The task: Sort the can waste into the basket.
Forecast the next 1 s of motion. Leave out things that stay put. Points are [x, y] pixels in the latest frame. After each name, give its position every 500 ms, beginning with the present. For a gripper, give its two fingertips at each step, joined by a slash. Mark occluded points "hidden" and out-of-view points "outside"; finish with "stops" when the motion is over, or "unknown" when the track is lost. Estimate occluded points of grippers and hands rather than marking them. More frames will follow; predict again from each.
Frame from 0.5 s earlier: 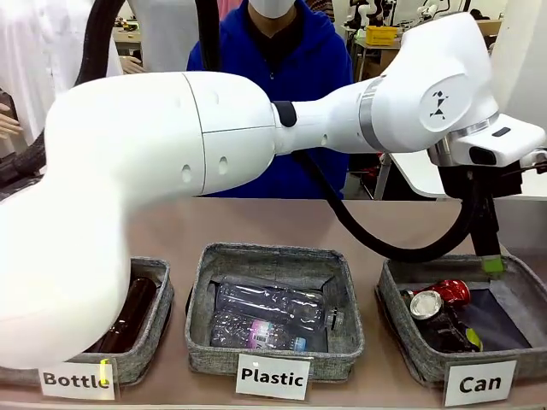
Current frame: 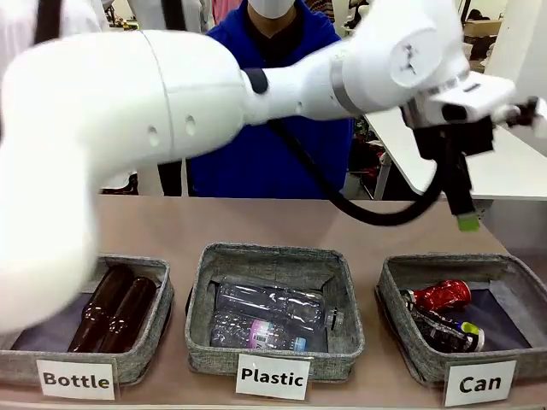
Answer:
robot's left gripper: [470, 231]/[468, 201] [354, 182]/[349, 166] [190, 189]/[190, 191]
robot's right gripper: outside outside [476, 229]/[474, 174]

